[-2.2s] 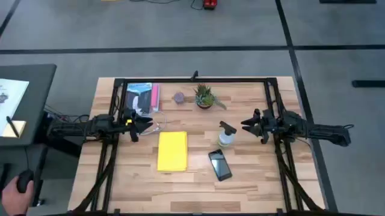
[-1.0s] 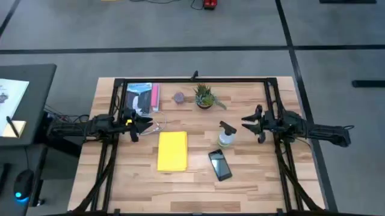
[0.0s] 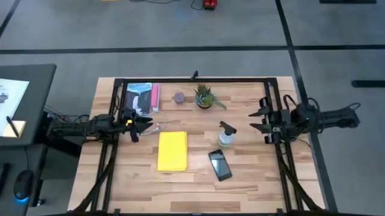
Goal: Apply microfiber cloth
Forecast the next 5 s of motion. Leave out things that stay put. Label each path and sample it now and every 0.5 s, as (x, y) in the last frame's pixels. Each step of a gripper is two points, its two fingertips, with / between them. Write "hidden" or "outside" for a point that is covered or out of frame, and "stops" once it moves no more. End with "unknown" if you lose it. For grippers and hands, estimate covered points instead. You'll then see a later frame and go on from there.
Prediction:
spray bottle: (226, 135) (226, 135) (226, 135) (226, 135) (226, 135) (226, 135) (208, 151) (215, 190) stops
right gripper: (248, 116)/(249, 124) (246, 123)/(243, 132) (243, 130)/(238, 140) (240, 135)/(232, 145) (234, 132)/(226, 139) (229, 128)/(221, 133) (211, 137)/(208, 144) (210, 179)/(209, 187) (210, 177)/(208, 187) (211, 170)/(206, 187) (215, 162)/(212, 179)

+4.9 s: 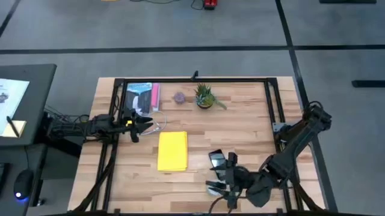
black smartphone: (220, 165) (220, 165) (220, 165) (215, 157) (209, 148) (207, 145) (207, 145) (209, 145) (210, 143) (212, 136) (208, 136)
yellow microfiber cloth: (173, 151) (173, 151) (173, 151) (173, 151) (173, 151) (173, 151) (173, 151) (174, 151) (174, 151) (177, 151) (186, 154)
left gripper: (153, 124)/(153, 119) (153, 124)/(153, 122) (153, 125)/(153, 122) (163, 132)/(163, 130) (173, 139)/(173, 137) (187, 144)/(187, 141) (201, 142)/(202, 140) (204, 143)/(205, 140) (194, 138)/(196, 136) (173, 135)/(174, 132) (180, 140)/(182, 137)
right gripper: (210, 169)/(208, 188) (234, 133)/(228, 146) (223, 158)/(217, 169) (219, 150)/(215, 160) (216, 142)/(213, 150) (215, 140)/(213, 146) (210, 139)/(208, 146) (210, 140)/(209, 146) (212, 140)/(210, 145) (212, 134)/(211, 138) (209, 135)/(208, 138)

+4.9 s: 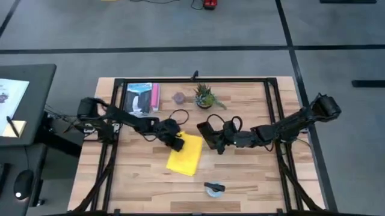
spray bottle: (215, 188) (215, 188) (215, 188) (215, 188) (215, 188) (215, 188) (215, 188) (215, 188) (215, 188) (215, 188) (219, 178)
black smartphone: (208, 136) (206, 136) (199, 136) (191, 132) (190, 135) stops
yellow microfiber cloth: (185, 154) (191, 154) (194, 155) stops
left gripper: (180, 140)/(182, 137) (177, 141)/(179, 139) (177, 144)/(177, 142) (182, 148)/(182, 144) (192, 147)/(190, 141) (192, 144)/(191, 140) stops
right gripper: (210, 134)/(208, 138) (207, 136)/(206, 140) (201, 137)/(199, 140) (192, 134)/(191, 137) (191, 137)/(191, 140) (192, 136)/(191, 140) (201, 139)/(201, 149) (221, 169)/(222, 182) (211, 178)/(211, 195) (211, 181)/(211, 188) (217, 169)/(215, 176)

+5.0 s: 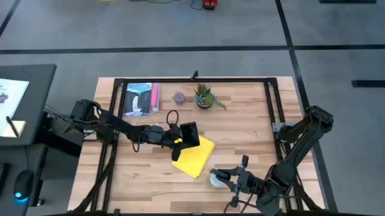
spray bottle: (219, 178) (222, 172) (224, 171) (224, 172) (224, 172) (221, 171) stops
black smartphone: (189, 135) (189, 135) (189, 134) (192, 137) (199, 142) (199, 143) (200, 143) (200, 143) (203, 142) (205, 139) (208, 142)
left gripper: (191, 142)/(191, 139) (191, 142)/(191, 139) (191, 142)/(191, 139) (195, 144)/(194, 141) (201, 148)/(201, 145) (202, 148)/(202, 145) (202, 148)/(202, 145) (202, 148)/(202, 145) (204, 147)/(204, 144) (206, 145)/(206, 142) (208, 147)/(209, 144)
right gripper: (217, 169)/(215, 176) (218, 161)/(216, 167) (221, 159)/(216, 170) (222, 162)/(216, 177) (221, 162)/(215, 178) (216, 159)/(212, 175) (215, 161)/(212, 177) (212, 164)/(212, 180) stops

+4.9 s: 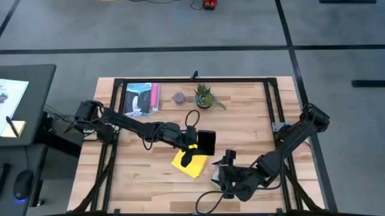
spray bottle: (220, 172) (220, 172) (219, 172) (219, 172) (219, 172) (220, 173) (221, 173) (223, 172) (226, 169) (238, 154) (246, 137)
black smartphone: (206, 143) (215, 141) (215, 141) (214, 140) (208, 137) (200, 144) (197, 141) stops
left gripper: (206, 148)/(207, 145) (217, 146)/(217, 143) (216, 146)/(217, 143) (216, 145)/(217, 142) (209, 142)/(210, 139) (201, 148)/(201, 145) (198, 145)/(198, 142) stops
right gripper: (212, 164)/(211, 179) (212, 163)/(211, 179) (212, 164)/(211, 178) (212, 165)/(211, 177) (213, 166)/(211, 178) (214, 166)/(213, 179) (215, 166)/(213, 178) (219, 164)/(216, 176) (225, 161)/(219, 173) (238, 148)/(232, 158) (248, 130)/(241, 138)

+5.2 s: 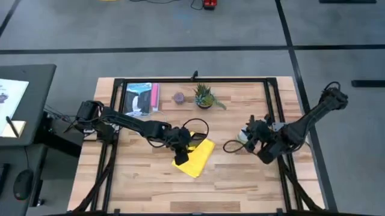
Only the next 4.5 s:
black smartphone: (197, 140) (197, 140) (195, 140) (194, 141) (194, 143) (193, 145) (193, 146) stops
left gripper: (198, 143)/(198, 140) (198, 143)/(198, 140) (196, 143)/(196, 140) (195, 144)/(195, 141) (194, 146)/(194, 143) (193, 148)/(193, 145) stops
right gripper: (249, 122)/(242, 130) (247, 122)/(239, 134) (250, 121)/(245, 135) (240, 129)/(236, 144) (220, 144)/(218, 156) (209, 149)/(207, 158) (203, 147)/(201, 154) (200, 145)/(199, 152) (203, 145)/(202, 152) (206, 145)/(206, 152)

